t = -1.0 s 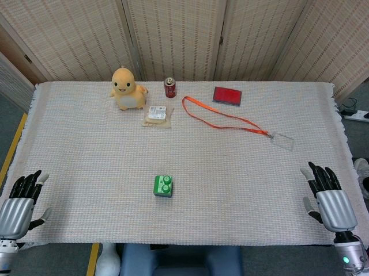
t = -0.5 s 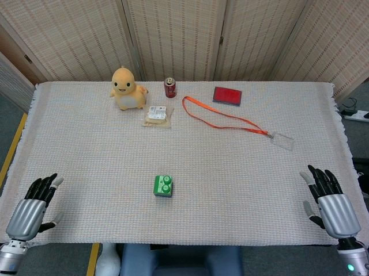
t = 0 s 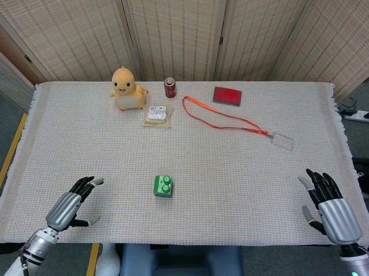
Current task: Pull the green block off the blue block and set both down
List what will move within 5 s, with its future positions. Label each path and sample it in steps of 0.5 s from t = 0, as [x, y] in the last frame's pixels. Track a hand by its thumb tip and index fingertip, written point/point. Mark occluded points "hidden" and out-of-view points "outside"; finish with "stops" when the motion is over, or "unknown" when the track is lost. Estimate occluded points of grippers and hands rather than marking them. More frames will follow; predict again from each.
blue block: [164, 188] [164, 188] [164, 188] [164, 188] [164, 188] [164, 187] [163, 185] [164, 186] [165, 185] [170, 187] [170, 183]
left robot hand: [100, 216]/[104, 179] [133, 208]/[134, 171] [151, 200]/[152, 164] [161, 198]/[163, 163] [164, 196]/[165, 165] [165, 195]/[165, 169] [163, 194]/[163, 172] [162, 195]/[161, 171] [163, 193]/[162, 170] [167, 194]/[167, 171] [168, 191]/[167, 167]
right robot hand: [304, 206]/[299, 177] [302, 205]/[297, 176] [302, 204]/[297, 175] [304, 203]/[299, 173] [304, 202]/[299, 172] [300, 202]/[295, 173] [280, 202]/[274, 174] [244, 201]/[238, 171] [221, 200]/[214, 171] [202, 191]/[195, 163] [197, 196]/[191, 167]

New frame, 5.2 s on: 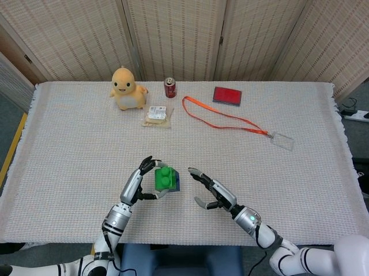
green block: [165, 178] [169, 180] [171, 183] [172, 183] [173, 182] [173, 180] [161, 182] [157, 189] [160, 192] [164, 191] [166, 190]
blue block: [170, 181] [174, 184] [176, 186] [177, 185] [180, 182] [184, 180] [197, 178] [219, 180] [230, 183] [223, 182] [211, 181]
left robot hand: [168, 190]/[167, 165] [172, 191]/[171, 168] [174, 194]/[174, 170] [175, 194]/[175, 171] [176, 193]/[176, 170] [175, 191]/[175, 167] [164, 192]/[165, 170] [161, 199]/[162, 177] [163, 203]/[165, 180] [165, 202]/[166, 174] [156, 201]/[158, 166]
right robot hand: [195, 197]/[189, 169] [189, 197]/[183, 169] [185, 196]/[179, 171] [184, 194]/[179, 172] [186, 191]/[180, 170] [190, 190]/[184, 168] [205, 187]/[198, 165] [228, 187]/[219, 167] [240, 189]/[230, 170] [242, 192]/[232, 169] [252, 193]/[241, 165]

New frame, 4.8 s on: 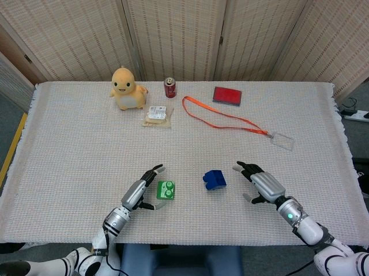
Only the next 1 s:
blue block: [214, 180] [206, 182] [206, 182]
left robot hand: [166, 202]/[165, 168] [141, 200]/[147, 164] [77, 208]/[81, 172]
right robot hand: [243, 194]/[233, 167] [265, 191]/[254, 162] [300, 207]/[296, 176]

